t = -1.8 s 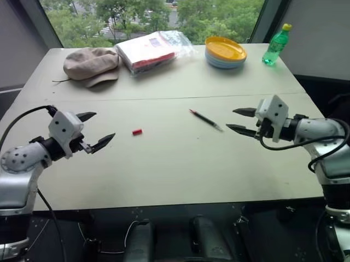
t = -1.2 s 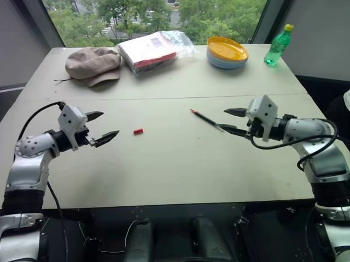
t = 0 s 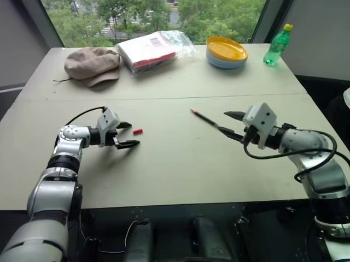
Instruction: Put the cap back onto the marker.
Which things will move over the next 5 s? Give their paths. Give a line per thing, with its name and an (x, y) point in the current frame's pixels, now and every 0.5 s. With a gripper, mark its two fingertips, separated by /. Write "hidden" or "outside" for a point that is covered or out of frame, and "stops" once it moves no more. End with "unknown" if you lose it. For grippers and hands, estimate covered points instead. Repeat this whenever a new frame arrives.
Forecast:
small red marker cap: (138, 132) (138, 132) (138, 131) (137, 131) (133, 126) (130, 128) (128, 128) (128, 128) (128, 127) stops
black marker with red tip: (206, 120) (206, 120) (206, 120) (206, 120) (206, 120) (206, 120) (206, 120) (204, 120) (202, 120) (202, 120) (195, 119)
left gripper: (132, 126)/(140, 142) (136, 126)/(141, 137) (140, 128)/(143, 133) (140, 128)/(142, 133) (136, 122)/(138, 127) (133, 125)/(135, 130) (131, 125)/(133, 129) (130, 124)/(133, 129) stops
right gripper: (224, 113)/(216, 127) (226, 112)/(218, 125) (228, 111)/(220, 125) (228, 108)/(219, 121) (215, 106)/(208, 116) (209, 110)/(203, 119) (206, 111)/(199, 119) (206, 113)/(198, 121) (205, 115)/(198, 122) (204, 117)/(200, 122) (196, 118)/(194, 121)

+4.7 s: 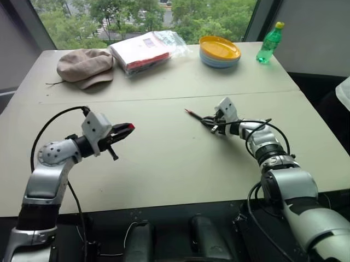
small red marker cap: (129, 127) (128, 123) (128, 119) (133, 123) (140, 129) (142, 131) (143, 131) (144, 131) (149, 131) (150, 139) (149, 138)
black marker with red tip: (201, 120) (191, 119) (180, 119) (177, 121) (174, 123) (173, 127) (172, 128) (172, 128) (171, 129) (170, 136) (170, 136)
left gripper: (132, 124)/(134, 129) (131, 120)/(133, 125) (130, 116)/(132, 121) (136, 120)/(138, 125) (143, 126)/(144, 131) (145, 128)/(147, 134) (146, 128)/(147, 133) (147, 129)/(148, 134) (152, 128)/(153, 134) (153, 136)/(153, 142) (153, 135)/(153, 140)
right gripper: (202, 118)/(200, 121) (192, 117)/(191, 121) (181, 117)/(181, 121) (178, 118)/(178, 122) (177, 121)/(177, 125) (176, 123)/(176, 128) (174, 124)/(175, 129) (174, 125)/(175, 130) (173, 126)/(173, 130) (173, 133)/(173, 138) (172, 133)/(173, 138)

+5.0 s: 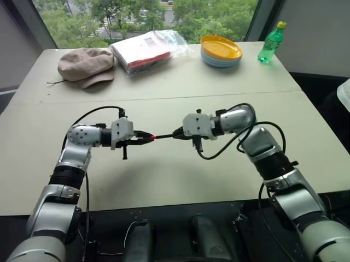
small red marker cap: (149, 138) (147, 138) (145, 136) (144, 136) (143, 133) (142, 132) (143, 132) (147, 130) (149, 129) (151, 133) (150, 133)
black marker with red tip: (170, 136) (166, 136) (164, 135) (162, 134) (161, 132) (161, 131) (162, 131) (166, 129) (168, 130) (171, 133) (170, 133)
left gripper: (153, 135)/(153, 140) (150, 135)/(150, 140) (149, 134)/(149, 139) (147, 134)/(147, 139) (146, 130)/(146, 135) (145, 129)/(145, 134) (147, 129)/(147, 134) (150, 128)/(150, 132) (152, 127)/(152, 132) (155, 130)/(155, 135) (154, 130)/(154, 135)
right gripper: (172, 133)/(173, 138) (169, 134)/(170, 138) (167, 133)/(167, 137) (165, 132)/(166, 136) (164, 129)/(164, 134) (164, 129)/(164, 133) (165, 129)/(165, 133) (168, 127)/(168, 131) (170, 128)/(170, 132) (172, 132)/(172, 135) (171, 131)/(171, 135)

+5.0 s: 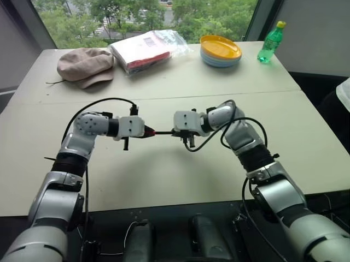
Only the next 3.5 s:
small red marker cap: (150, 133) (148, 133) (136, 134) (157, 123) (204, 113) (257, 105) (260, 114) (261, 120)
black marker with red tip: (170, 133) (167, 133) (155, 132) (176, 123) (217, 120) (266, 118) (268, 127) (269, 133)
left gripper: (154, 130)/(154, 135) (152, 131)/(151, 136) (151, 122)/(153, 139) (128, 109)/(140, 132) (138, 105)/(152, 126) (156, 105)/(170, 125) (164, 110)/(175, 131) (170, 112)/(179, 135)
right gripper: (171, 131)/(171, 135) (169, 131)/(170, 135) (158, 129)/(159, 133) (178, 121)/(178, 125) (220, 119)/(218, 122) (268, 118)/(265, 121) (270, 126)/(267, 129) (271, 132)/(268, 135)

